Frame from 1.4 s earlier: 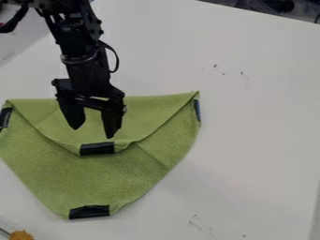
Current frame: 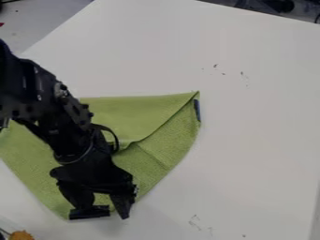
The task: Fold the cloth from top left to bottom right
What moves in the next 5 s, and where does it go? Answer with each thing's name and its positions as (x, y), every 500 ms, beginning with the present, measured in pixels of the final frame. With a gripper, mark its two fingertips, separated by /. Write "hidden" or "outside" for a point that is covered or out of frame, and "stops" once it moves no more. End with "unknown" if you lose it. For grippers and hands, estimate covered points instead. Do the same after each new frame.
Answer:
green cloth with black tape: (97, 147) (97, 146) (97, 145) (98, 144) (100, 147) (102, 149) (102, 149) (102, 149) (105, 148) (104, 145) (104, 134)
black robot gripper: (85, 210)/(125, 218) (90, 212)/(112, 216) (102, 208)/(110, 209) (106, 202)/(114, 203) (108, 175)/(117, 176) (110, 162)/(122, 163) (120, 191)/(149, 195) (131, 209)/(170, 215) (146, 205)/(159, 207) (146, 189)/(155, 190) (143, 144)/(150, 144)

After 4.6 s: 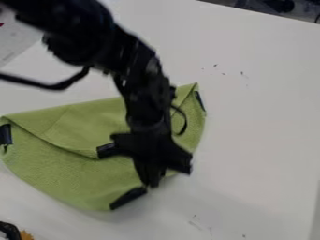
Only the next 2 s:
green cloth with black tape: (104, 145) (104, 131) (102, 128) stops
black robot gripper: (146, 185)/(154, 187) (142, 133)/(148, 134) (131, 121)/(140, 124) (125, 110)/(142, 119) (125, 93)/(150, 108)

